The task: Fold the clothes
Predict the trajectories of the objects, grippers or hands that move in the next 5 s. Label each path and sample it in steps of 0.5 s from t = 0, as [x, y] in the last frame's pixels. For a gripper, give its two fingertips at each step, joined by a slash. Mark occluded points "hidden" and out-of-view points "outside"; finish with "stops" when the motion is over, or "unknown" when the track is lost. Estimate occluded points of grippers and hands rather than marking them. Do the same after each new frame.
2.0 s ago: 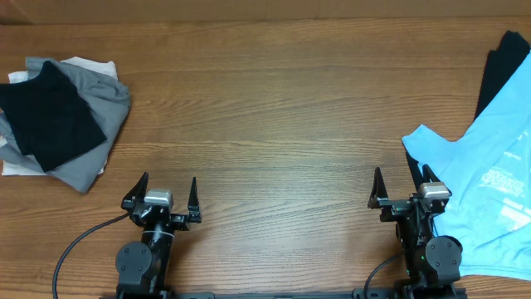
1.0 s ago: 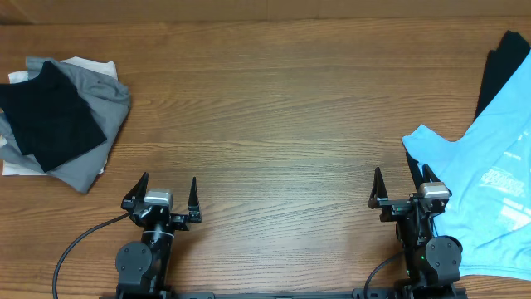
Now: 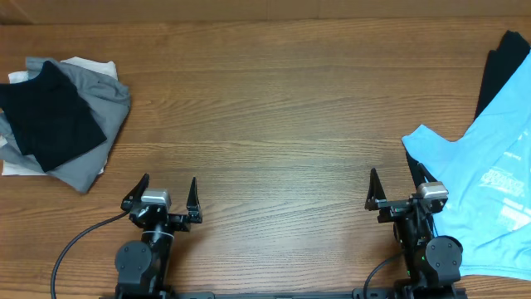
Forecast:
light blue printed T-shirt: [495, 176] [495, 176] [495, 176] [495, 176] [495, 176] [495, 176] [474, 158] [421, 130] [413, 131] stops
black T-shirt with white tag: [483, 166] [483, 166] [483, 166] [483, 166] [483, 166] [483, 166] [473, 168] [450, 172] [436, 172] stops
robot's left gripper: [149, 176]/[193, 179] [137, 165]/[185, 167] [157, 163]/[200, 165] [160, 163]/[202, 164] [160, 163]/[202, 164] [160, 163]/[202, 164] [160, 162]/[202, 164] [160, 162]/[202, 163] [160, 158]/[202, 156] [217, 146]/[250, 143] [280, 139]/[305, 135]
robot's right gripper: [375, 170]/[419, 166] [388, 140]/[435, 144] [370, 116]/[409, 120] [402, 136]/[432, 146] [412, 139]/[423, 143] [421, 134]/[421, 134] [363, 92]/[363, 92] [261, 87]/[261, 87] [304, 88]/[345, 84] [414, 125]/[452, 150] [419, 136]/[455, 165]

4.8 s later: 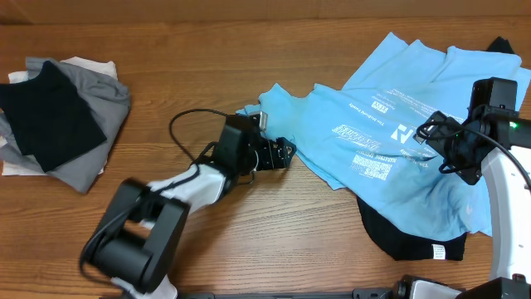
light blue printed T-shirt: [413, 131] [415, 131] [394, 122] [375, 112] [364, 105] [348, 98] [310, 86] [282, 87] [280, 88] [280, 90] [275, 97]
black T-shirt with white tag: [436, 172] [436, 172] [412, 168] [390, 164] [375, 162] [369, 161] [380, 168] [402, 181] [407, 183] stops
robot's left gripper: [266, 151]/[293, 147] [299, 133]/[299, 133] [312, 31]/[312, 31] [252, 39]/[253, 39] [246, 34]/[248, 34] [241, 40]/[244, 39] [165, 42]/[167, 41] [145, 34]/[170, 28] [216, 85]/[241, 83] [268, 139]/[286, 134] [247, 174]/[247, 174]
robot's right gripper: [421, 137]/[456, 165] [419, 140]/[454, 168] [401, 164]/[434, 190] [386, 199]/[397, 208] [356, 208]/[369, 214] [372, 216]/[373, 216] [441, 204]/[441, 204] [477, 202]/[480, 211] [435, 159]/[445, 175] [410, 158]/[427, 174] [410, 162]/[426, 176]

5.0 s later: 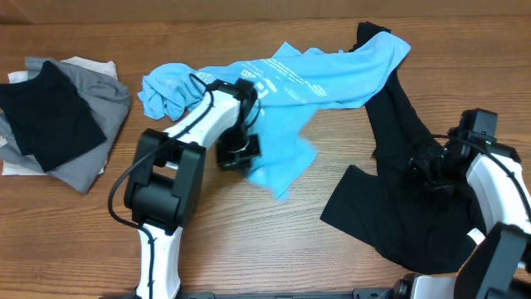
light blue printed T-shirt: [275, 97] [259, 108] [252, 114] [251, 114] [251, 115] [251, 115] [258, 114] [276, 113] [295, 112] [299, 97] [300, 78]
black T-shirt with white tag: [407, 183] [407, 183] [407, 181] [438, 183] [463, 184] stops
robot's left gripper: [247, 174]/[247, 174] [186, 177]/[187, 177] [182, 197]/[183, 197] [172, 196]/[172, 196] [173, 194]/[173, 194] [173, 193]/[173, 193] [174, 192]/[174, 192] [168, 124]/[168, 124] [104, 95]/[104, 95] [140, 42]/[141, 42] outside
robot's right gripper: [410, 162]/[426, 176] [386, 135]/[394, 139] [385, 130]/[392, 133] [466, 135]/[477, 147] [380, 117]/[401, 128] [385, 108]/[395, 114] [394, 124]/[394, 124] [463, 106]/[464, 106] [516, 70]/[516, 70] [468, 35]/[468, 35] outside

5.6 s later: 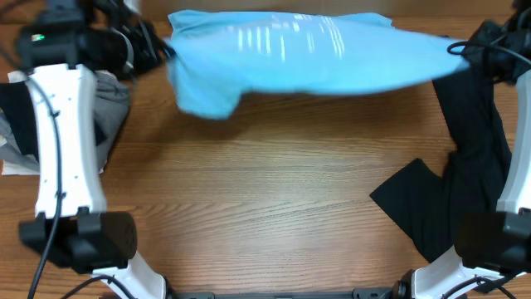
light blue printed T-shirt: [300, 56] [306, 109] [310, 119] [310, 119] [308, 120] [308, 117] [309, 114] [309, 115] [309, 115] [301, 110] [297, 110]
robot's left gripper: [176, 58]/[176, 58] [219, 179]/[219, 179] [217, 189]/[221, 188] [182, 132]/[196, 124] [206, 143]/[207, 143] [187, 113]/[187, 113] [247, 142]/[253, 140] [189, 112]/[202, 105] [190, 117]/[206, 107] [190, 104]/[190, 104] [141, 91]/[167, 75]
robot's right gripper: [478, 59]/[478, 59] [468, 153]/[468, 153] [472, 154]/[472, 154] [471, 152]/[472, 152] [471, 152]/[471, 152] [469, 151]/[469, 151] stops

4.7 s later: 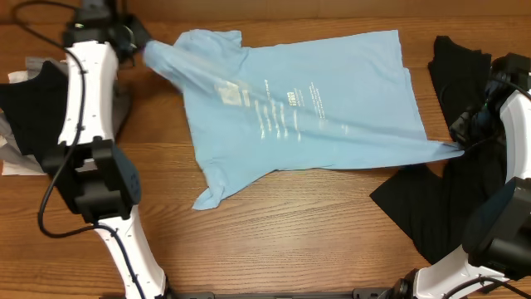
light blue printed T-shirt: [295, 107] [297, 110] [297, 110] [297, 110] [297, 110] [293, 118] [291, 122] [290, 122] [290, 122] [287, 124] [284, 125]
robot's left gripper: [145, 50]/[147, 49] [160, 123]/[185, 111] [205, 156]/[212, 153] [189, 154]/[211, 147] [206, 187]/[225, 180] [211, 207]/[211, 207] [197, 217]/[216, 211] [171, 175]/[187, 165] [194, 169]/[200, 165] [165, 176]/[172, 171] [138, 169]/[155, 156]

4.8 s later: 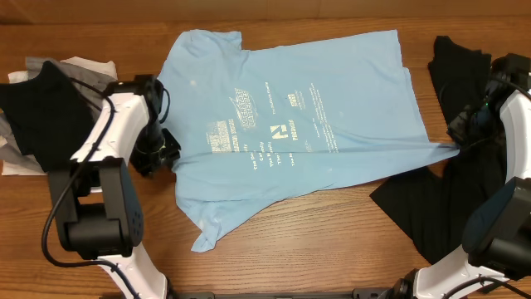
light blue printed T-shirt: [284, 125] [284, 125] [284, 125] [284, 125] [284, 125] [284, 125] [284, 125] [284, 125] [272, 130] stops
robot's left gripper: [151, 178]/[167, 169] [147, 152]/[163, 139] [161, 165]/[175, 154] [163, 164]/[174, 156] [147, 176]/[160, 165] [166, 168]/[178, 157] [175, 164]/[186, 155] [175, 170]/[175, 170] [136, 152]/[136, 152] [126, 144]/[139, 135] [161, 183]/[178, 174]

